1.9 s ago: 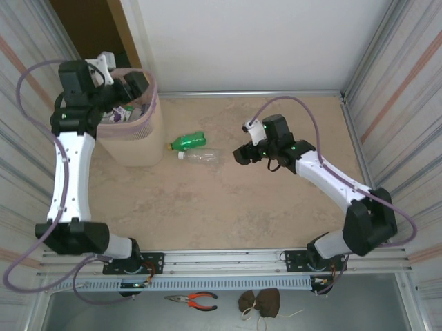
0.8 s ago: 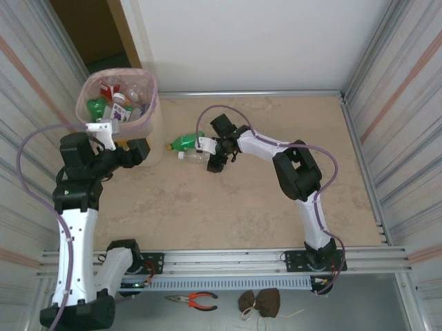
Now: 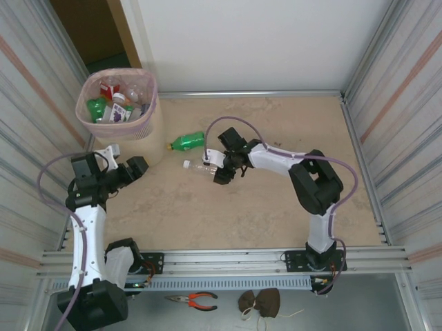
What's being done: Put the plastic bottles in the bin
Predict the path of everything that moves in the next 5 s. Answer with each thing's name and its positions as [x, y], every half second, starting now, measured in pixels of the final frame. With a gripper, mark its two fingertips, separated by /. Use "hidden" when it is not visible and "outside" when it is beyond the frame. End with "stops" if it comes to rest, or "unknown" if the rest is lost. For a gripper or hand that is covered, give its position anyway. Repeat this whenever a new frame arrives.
clear plastic bottle with white cap: [206, 168] [198, 161] [199, 151] [200, 146] [199, 145] [199, 143] [160, 105] [122, 85] [128, 99] [131, 107] [137, 117]
robot's left gripper: [138, 169]/[148, 162] [160, 156]/[170, 153] [180, 129]/[188, 128] [187, 122]/[191, 122] [187, 121]/[192, 120] [187, 119]/[191, 119] [146, 77]/[152, 77] [103, 53]/[112, 54] [117, 71]/[124, 71] [132, 91]/[139, 92] [146, 105]/[154, 107]
robot's right gripper: [215, 178]/[218, 166] [207, 176]/[213, 165] [204, 165]/[212, 152] [205, 164]/[212, 152] [205, 164]/[212, 151] [203, 166]/[214, 149] [209, 162]/[223, 142] [211, 164]/[225, 144] stops

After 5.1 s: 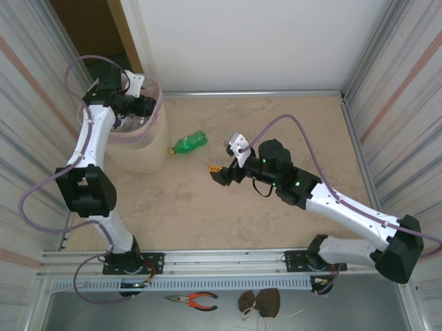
green plastic bottle with yellow cap: [189, 143] [188, 141] [188, 141] [188, 141] [188, 141] [190, 144] [195, 150] [207, 164] [223, 179] [225, 174] [223, 160]
robot's left gripper: [145, 105]/[155, 107] [133, 99]/[148, 100] [125, 88]/[142, 90] [135, 118]/[151, 121] [141, 117]/[156, 123] [138, 116]/[153, 122] [136, 117]/[151, 122] [133, 118]/[149, 123] [132, 119]/[148, 124] [143, 122]/[160, 130] [170, 121]/[182, 134]
robot's right gripper: [210, 166]/[224, 145] [207, 163]/[222, 144] [214, 128]/[233, 127] [210, 119]/[227, 131] [197, 123]/[211, 138] [194, 133]/[205, 145] [194, 134]/[204, 144] [205, 153]/[219, 157] [215, 170]/[231, 168] [217, 162]/[231, 160] [212, 136]/[226, 133]

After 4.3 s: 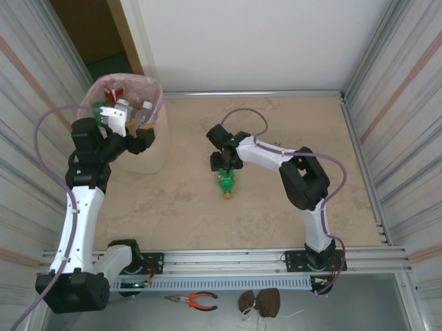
green plastic bottle with yellow cap: [226, 179] [223, 164] [221, 150] [219, 139] [217, 140] [216, 136] [179, 114] [133, 87] [124, 90] [123, 101] [122, 112]
robot's left gripper: [137, 121]/[154, 127] [160, 119]/[175, 130] [189, 124]/[197, 143] [209, 134]/[212, 156] [219, 136]/[219, 156] [220, 138]/[220, 153] [185, 112]/[194, 124] [126, 85]/[142, 91] [120, 100]/[133, 102] [119, 108]/[138, 111] [114, 84]/[129, 87]
robot's right gripper: [217, 166]/[231, 165] [214, 145]/[227, 143] [211, 129]/[223, 121] [208, 133]/[218, 119] [205, 138]/[214, 122] [206, 140]/[218, 120] [223, 135]/[241, 113] [226, 137]/[244, 114] stops

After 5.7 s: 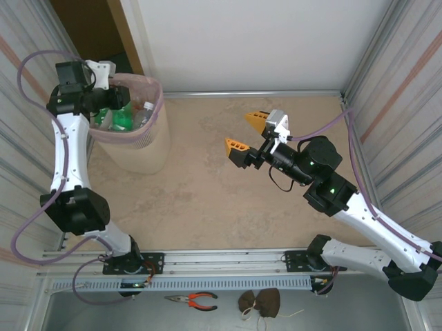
clear plastic bottle with white cap: [143, 116] [143, 117] [144, 117] [144, 116] [144, 116] [144, 116] [144, 116] [145, 111] [148, 103] [153, 96] [154, 96]
green plastic bottle with yellow cap: [122, 114] [122, 118] [122, 120] [122, 120] [122, 120] [122, 120] [122, 120] [125, 116] [129, 110] [136, 104] [137, 103]
cream bin with pink liner: [127, 123] [127, 123] [127, 123] [127, 123] [127, 123] [127, 123] [127, 123] [127, 119] [129, 113] [132, 108] [132, 108]
robot's left gripper: [121, 93]/[129, 93] [119, 106]/[127, 107] [120, 108]/[125, 109] [121, 107]/[125, 108] [118, 109]/[128, 109] [121, 143]/[135, 142] [123, 176]/[144, 167] [125, 167]/[145, 160] [130, 156]/[151, 155] [140, 154]/[161, 157] [144, 154]/[164, 159]
robot's right gripper: [228, 138]/[246, 117] [227, 139]/[245, 117] [225, 140]/[243, 119] [225, 140]/[243, 119] [231, 141]/[249, 121] [259, 144]/[287, 130] [278, 164]/[306, 158] [302, 167]/[328, 170] [299, 161]/[322, 164] [292, 155]/[314, 156] [292, 154]/[315, 155]

